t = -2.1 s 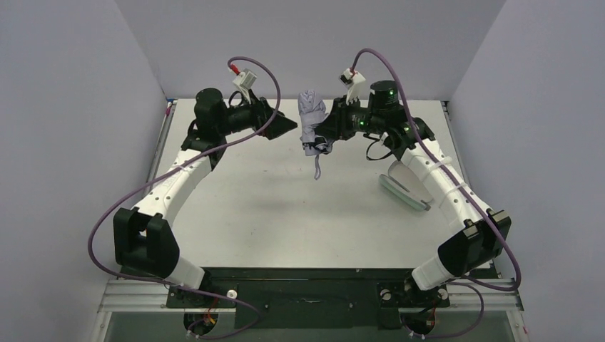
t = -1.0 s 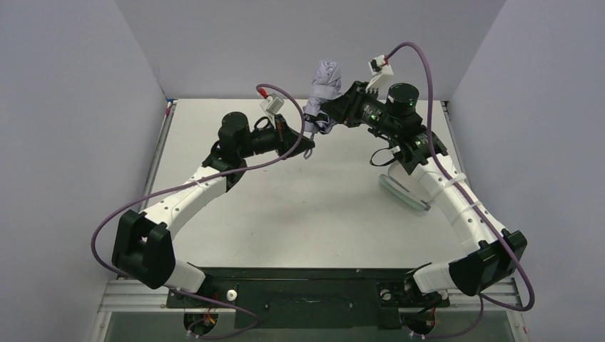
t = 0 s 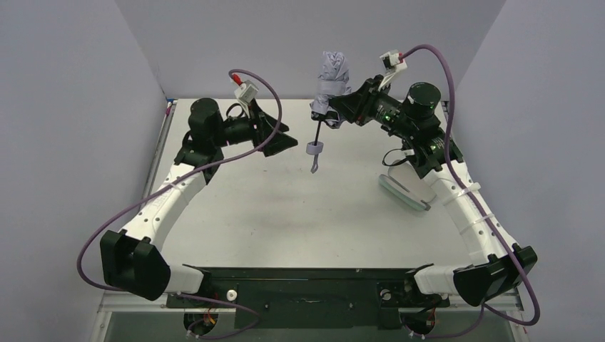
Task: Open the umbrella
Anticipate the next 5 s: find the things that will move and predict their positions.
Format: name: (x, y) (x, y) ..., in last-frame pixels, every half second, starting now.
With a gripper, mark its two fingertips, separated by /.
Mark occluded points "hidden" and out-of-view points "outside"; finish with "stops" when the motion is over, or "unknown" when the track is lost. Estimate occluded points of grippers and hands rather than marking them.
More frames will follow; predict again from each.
lavender folding umbrella with black lining: (329, 96) (321, 94) (315, 97) (318, 92) (324, 81) (329, 74) (328, 76) (326, 87) (325, 104) (325, 111) (323, 122)
robot's left gripper: (290, 129)/(298, 141) (313, 132)/(315, 141) (320, 139)/(319, 145) (319, 148)/(319, 153) (319, 158)/(319, 163) (316, 172)/(317, 177) (313, 181)/(314, 186) (312, 190)/(313, 196) (313, 194)/(315, 198) (307, 146)/(313, 157) (296, 117)/(302, 134)
robot's right gripper: (330, 101)/(332, 100) (322, 100)/(323, 99) (316, 102)/(318, 101) (321, 91)/(322, 89) (327, 77)/(329, 76) (334, 62)/(336, 61) (335, 64)/(336, 63) (332, 74)/(333, 73) (332, 94)/(334, 93) (332, 99)/(334, 99) (328, 114)/(330, 113)

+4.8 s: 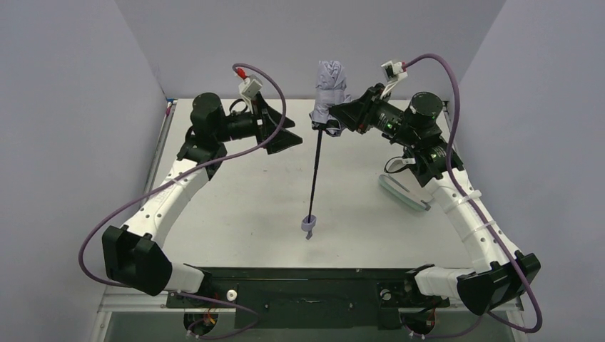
lavender folding umbrella with black lining: (325, 119) (319, 127) (315, 135) (313, 133) (311, 130) (310, 128) (308, 126) (309, 127) (312, 131) (314, 133) (315, 136)
robot's left gripper: (296, 125)/(303, 140) (302, 114)/(308, 130) (319, 125)/(319, 140) (318, 129)/(318, 135) (316, 127)/(316, 132) (311, 121)/(312, 125) (312, 121)/(314, 125) (314, 123)/(316, 128) (317, 128)/(320, 133) stops
robot's right gripper: (330, 109)/(332, 108) (322, 119)/(324, 118) (316, 127)/(318, 125) (316, 126)/(317, 124) (322, 123)/(326, 120) (335, 112)/(345, 103) (317, 116)/(329, 108) (314, 118)/(324, 112) (316, 116)/(324, 112) (327, 113)/(327, 113) (332, 114)/(332, 114)

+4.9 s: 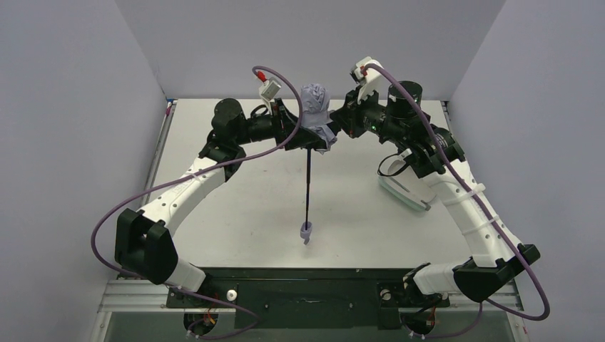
lavender folding umbrella with black lining: (315, 137) (313, 132) (312, 126) (307, 109) (305, 99) (302, 94) (302, 95) (300, 99) (293, 108) (287, 123) (287, 144)
robot's left gripper: (318, 132)/(320, 137) (318, 134)/(319, 139) (313, 125)/(314, 129) (302, 105)/(304, 106) (302, 97)/(303, 97) (301, 94)/(302, 94) (266, 90)/(278, 90) (271, 101)/(285, 134) (306, 130)/(303, 147) (313, 137)/(311, 143) (314, 152)/(314, 153)
robot's right gripper: (331, 115)/(331, 115) (337, 115)/(337, 115) (344, 114)/(360, 107) (327, 145)/(344, 135) (305, 161)/(318, 151) (310, 155)/(310, 155) (312, 148)/(312, 148) (310, 146)/(310, 146) (308, 154)/(308, 154) (304, 164)/(304, 164) (312, 146)/(318, 149)

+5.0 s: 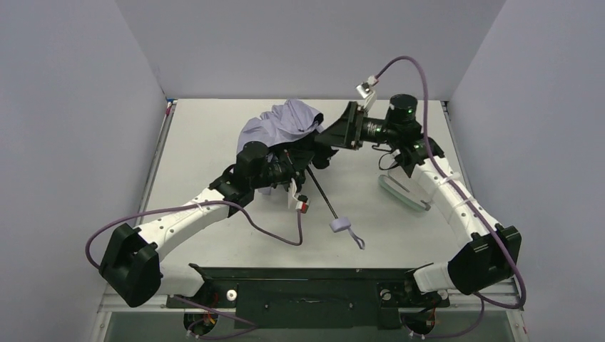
lavender folding umbrella with black lining: (287, 146) (288, 115) (284, 131) (254, 119) (289, 158) (278, 154) (268, 151) (266, 139) (262, 115) (265, 115) (277, 157)
robot's left gripper: (315, 155)/(314, 156) (299, 93)/(300, 94) (270, 92)/(271, 92) (274, 87)/(274, 87) (333, 124)/(333, 125) (291, 92)/(291, 93) (306, 115)/(307, 116) (312, 127)/(312, 128) (314, 117)/(314, 117) (317, 120)/(317, 120) (312, 121)/(313, 122)
robot's right gripper: (316, 139)/(322, 142) (381, 83)/(389, 89) (380, 97)/(389, 103) (379, 103)/(390, 108) (379, 107)/(390, 111) (376, 112)/(388, 115) (359, 133)/(372, 131) (352, 138)/(365, 134) (333, 153)/(344, 148) (318, 182)/(325, 178) (356, 76)/(368, 73)

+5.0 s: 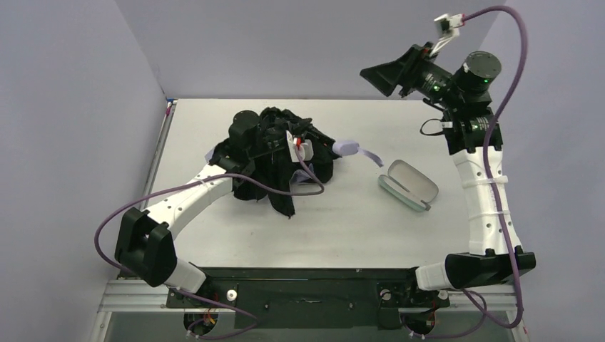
lavender folding umbrella with black lining: (278, 160) (299, 154) (289, 140) (282, 133) (285, 175) (290, 188) (292, 187) (293, 187) (296, 185) (295, 183) (291, 181)
robot's left gripper: (313, 121)/(313, 122) (299, 71)/(299, 71) (289, 50)/(289, 51) (292, 84)/(293, 84) (302, 134)/(302, 135) (312, 147)/(313, 148) (315, 148)/(315, 149) (303, 139)/(310, 150) (309, 148)/(311, 151) (308, 150)/(309, 152) (296, 148)/(299, 150)
robot's right gripper: (360, 73)/(371, 69) (359, 95)/(370, 94) (358, 102)/(370, 100) (358, 103)/(370, 101) (336, 130)/(348, 124) (306, 125)/(317, 116) (299, 115)/(301, 113) (302, 111)/(302, 111) (302, 110)/(303, 110) (299, 106)/(300, 106) (289, 86)/(289, 86)

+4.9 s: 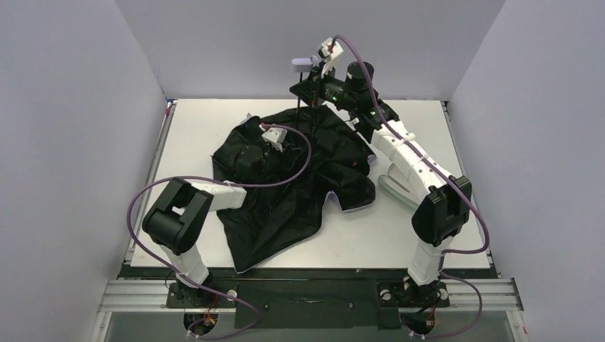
lavender folding umbrella with black lining: (291, 181) (287, 181) (284, 180) (281, 181) (280, 183) (279, 182) (281, 182) (282, 183) (284, 179) (269, 164) (247, 132)
mint green umbrella case: (408, 185) (422, 189) (436, 193) (442, 195) stops
robot's left gripper: (297, 148)/(300, 150) (294, 145)/(298, 146) (291, 152)/(295, 153) (284, 152)/(293, 157) (291, 150)/(293, 151) (293, 137)/(295, 138) (291, 152)/(293, 153) (290, 157)/(293, 159) (294, 159)/(294, 159) (282, 148)/(282, 148) (282, 112)/(282, 113)
robot's right gripper: (289, 88)/(289, 88) (287, 72)/(287, 71) (285, 69)/(285, 69) (283, 77)/(283, 77) (282, 79)/(282, 79) (285, 63)/(286, 63) (286, 75)/(286, 74) (287, 80)/(288, 80) (290, 80)/(291, 79) (322, 132)/(334, 122) (364, 131)/(390, 124)

